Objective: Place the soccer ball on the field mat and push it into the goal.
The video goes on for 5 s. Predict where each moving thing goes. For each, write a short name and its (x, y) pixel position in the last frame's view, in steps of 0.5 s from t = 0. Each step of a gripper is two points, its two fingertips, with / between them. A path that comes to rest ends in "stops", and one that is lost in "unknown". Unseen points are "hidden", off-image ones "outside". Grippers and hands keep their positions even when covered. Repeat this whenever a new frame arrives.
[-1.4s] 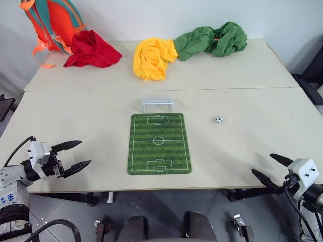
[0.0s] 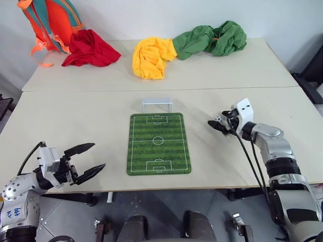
small soccer ball: (219, 119) (209, 125) (175, 148) (156, 161) (154, 164) (154, 166) (156, 165) (156, 165) (152, 132) (150, 106) (148, 100)
green soccer field mat: (158, 144) (158, 144) (157, 144) (156, 144) (156, 144) (155, 143) (156, 142) (155, 142) (155, 139) stops
white miniature goal: (157, 105) (157, 105) (155, 104) (154, 104) (154, 104) (154, 104) (155, 103) (154, 103) (154, 100) stops
left gripper: (95, 144)/(106, 164) (96, 143)/(106, 163) (99, 142)/(107, 163) (99, 147)/(107, 169) (90, 146)/(100, 168) (88, 145)/(98, 166) (90, 143)/(100, 164) (92, 142)/(101, 163) (92, 139)/(101, 160) (94, 136)/(103, 156) (93, 133)/(102, 152)
right gripper: (222, 112)/(207, 122) (206, 122)/(202, 127) (169, 145)/(168, 152) (149, 158)/(150, 166) (147, 161)/(148, 170) (146, 160)/(148, 178) (145, 156)/(148, 174) (151, 171)/(152, 177) (159, 134)/(159, 137) (175, 123)/(174, 127) (192, 130)/(190, 139)

